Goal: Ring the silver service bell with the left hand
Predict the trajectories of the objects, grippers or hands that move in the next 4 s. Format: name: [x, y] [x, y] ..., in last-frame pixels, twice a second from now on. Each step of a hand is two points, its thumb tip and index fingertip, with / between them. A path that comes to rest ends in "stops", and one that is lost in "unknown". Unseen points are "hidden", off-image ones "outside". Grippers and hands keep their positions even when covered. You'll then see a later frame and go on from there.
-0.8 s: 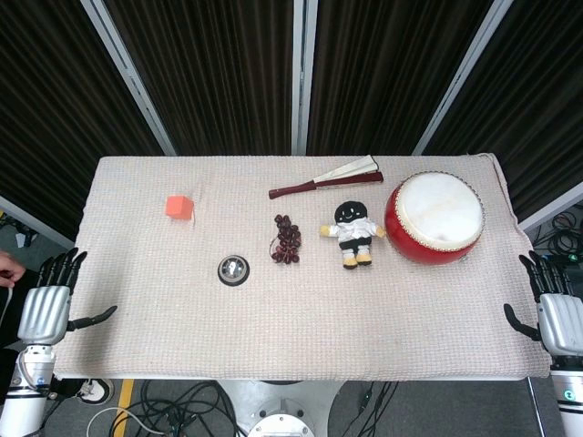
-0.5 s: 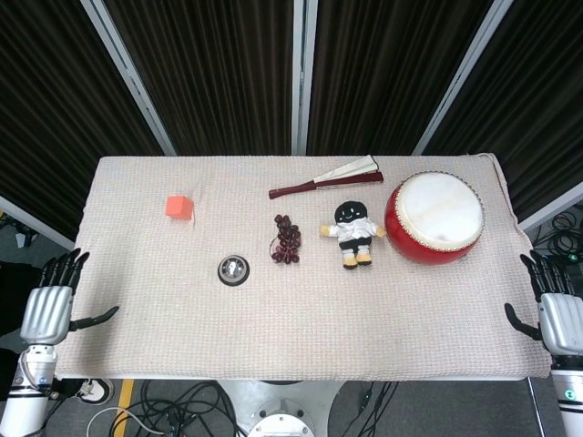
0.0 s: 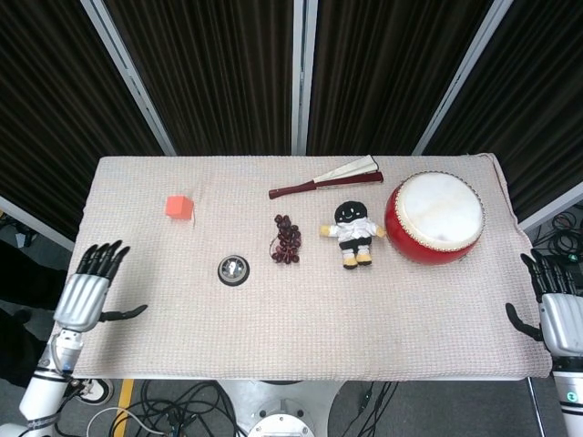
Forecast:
left robot hand: [148, 306]/[129, 247] [224, 308]/[223, 250] [252, 302]/[254, 249] [254, 306]/[254, 256] [253, 307]/[253, 257] [255, 307]/[254, 256] [253, 298]/[251, 246] [252, 303]/[251, 251] [203, 300]/[191, 243]

